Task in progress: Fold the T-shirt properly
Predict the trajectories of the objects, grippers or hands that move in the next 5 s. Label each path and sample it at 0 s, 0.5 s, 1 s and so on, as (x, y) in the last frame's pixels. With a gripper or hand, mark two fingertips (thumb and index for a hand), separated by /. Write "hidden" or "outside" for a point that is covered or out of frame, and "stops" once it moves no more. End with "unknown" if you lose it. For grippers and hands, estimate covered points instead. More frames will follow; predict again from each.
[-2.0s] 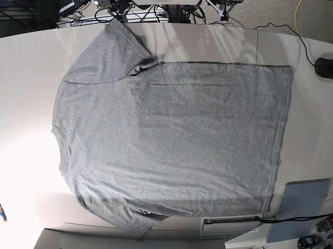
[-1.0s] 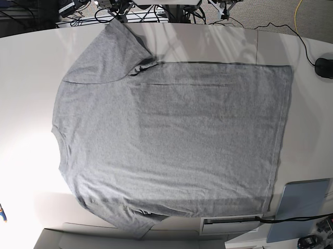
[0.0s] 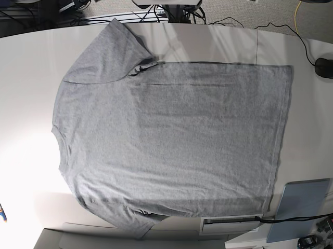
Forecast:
robot's left gripper: outside (280, 22)/(274, 17) (288, 68)/(279, 56) (286, 77)/(278, 65) (283, 80)/(276, 68) (284, 83)/(279, 74) (277, 74)/(277, 73) stops
robot's right gripper: outside outside/(77, 4) (60, 33)/(50, 43) (60, 41)/(49, 52) (58, 40)/(47, 51) (58, 40)/(48, 51) (63, 33)/(56, 47) (81, 36)/(77, 49) (81, 46)/(76, 60) (93, 54)/(90, 67) (93, 59)/(92, 60)

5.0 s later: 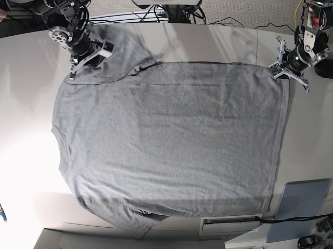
grey T-shirt: (165, 133) (161, 122) (164, 109) (165, 112) (164, 122) (165, 127) (165, 130) (165, 131) stops
robot's left gripper: (276, 74)/(275, 73) (276, 58)/(276, 57) (284, 39)/(283, 38) (287, 51)/(286, 50) (285, 75)/(284, 74) (289, 91)/(288, 90) (291, 95)/(290, 94) (292, 99)/(291, 98) (292, 105)/(291, 104) (292, 111)/(291, 110) (298, 115)/(290, 110)
robot's right gripper: (93, 59)/(92, 60) (80, 45)/(80, 45) (80, 22)/(80, 23) (76, 54)/(75, 55) (76, 85)/(76, 86) (75, 105)/(75, 105) (87, 117)/(86, 118) (82, 114)/(82, 114) (82, 115)/(81, 116) (80, 115)/(80, 116) (83, 112)/(78, 118)

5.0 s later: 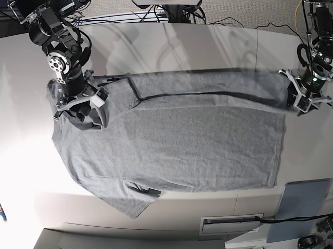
grey T-shirt: (165, 133) (165, 133) (165, 133) (165, 131) (167, 115) (167, 101) (170, 94) stops
robot's left gripper: (299, 116)/(290, 110) (292, 111)/(292, 111) (276, 94)/(276, 94) (275, 80)/(275, 80) (282, 61)/(282, 61) (282, 46)/(282, 46) (298, 39)/(298, 39) (319, 78)/(309, 76) (311, 124)/(301, 123) (297, 149)/(288, 149) (293, 155)/(283, 156)
robot's right gripper: (83, 112)/(78, 119) (68, 119)/(68, 119) (74, 96)/(73, 97) (71, 86)/(70, 87) (75, 59)/(75, 59) (73, 37)/(73, 37) (75, 34)/(75, 35) (56, 65)/(50, 68) (66, 100)/(53, 103) (68, 98)/(55, 102) (72, 101)/(60, 105)

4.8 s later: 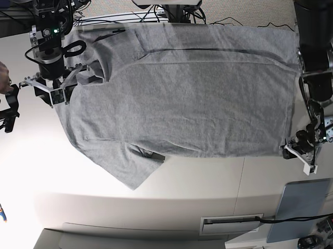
grey T-shirt: (170, 94) (170, 94) (170, 94) (170, 94) (170, 94) (170, 94) (171, 94) (171, 94) (172, 94) (173, 94) (174, 88)
human hand: (11, 89)/(4, 92) (12, 87)/(5, 91) (14, 84)/(7, 88) (15, 79)/(8, 83) (9, 81)/(3, 85) (8, 78)/(3, 81) (8, 78)/(3, 81) (8, 78)/(2, 81) (6, 77)/(1, 80) (2, 78)/(0, 81) outside
robot's left gripper: (296, 156)/(286, 157) (293, 155)/(283, 156) (290, 151)/(280, 152) (287, 148)/(277, 149) (281, 149)/(280, 149) (281, 148)/(280, 148) (281, 148)/(280, 148) (281, 148)/(280, 148) (281, 147)/(280, 147) (288, 151)/(287, 151) (281, 147)/(280, 146)
robot's right gripper: (69, 98)/(56, 101) (80, 104)/(68, 108) (101, 110)/(89, 115) (101, 109)/(90, 114) (101, 109)/(90, 114) (96, 137)/(85, 141) (99, 157)/(90, 159) (99, 156)/(93, 158) (96, 157)/(96, 157) (92, 163)/(91, 163) (74, 152)/(73, 152)

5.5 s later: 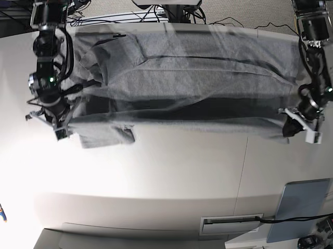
grey T-shirt: (176, 82) (174, 75) (173, 73) (174, 72) stops
robot's left gripper: (288, 136)/(287, 136) (288, 108)/(287, 108) (288, 101)/(287, 101) (287, 99)/(286, 99) (297, 93)/(296, 93) (293, 87)/(292, 87) (298, 87)/(287, 86) stops
robot's right gripper: (65, 123)/(65, 123) (64, 99)/(63, 99) (65, 75)/(65, 75) (63, 71)/(62, 71) (63, 70)/(63, 70) (63, 71)/(63, 71) (78, 74)/(65, 81) (82, 107)/(70, 110) (91, 116)/(80, 117) (89, 116)/(87, 117) (87, 122)/(86, 122)

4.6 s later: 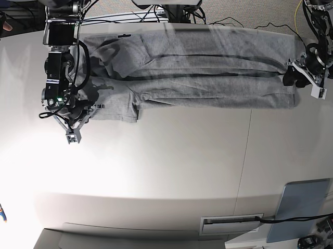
grey T-shirt: (176, 72) (176, 71) (175, 71) (174, 71) (174, 71) (174, 71) (176, 71) (178, 71) (174, 71) (168, 72) (160, 72)
robot's left gripper: (298, 87)/(286, 86) (298, 87)/(287, 85) (298, 86)/(287, 84) (298, 86)/(287, 84) (298, 86)/(287, 84) (300, 86)/(289, 85) (303, 78)/(292, 78) (292, 78)/(290, 78) (294, 88)/(292, 87) (221, 78)/(219, 78) (188, 80)/(185, 79)
robot's right gripper: (88, 117)/(87, 117) (90, 114)/(88, 115) (122, 74)/(121, 75) (137, 49)/(136, 50) (138, 45)/(133, 50) (129, 54)/(124, 59) (128, 55)/(122, 60) (127, 56)/(122, 61) (92, 76)/(86, 80) (82, 79)/(75, 82) (82, 79)/(75, 82)

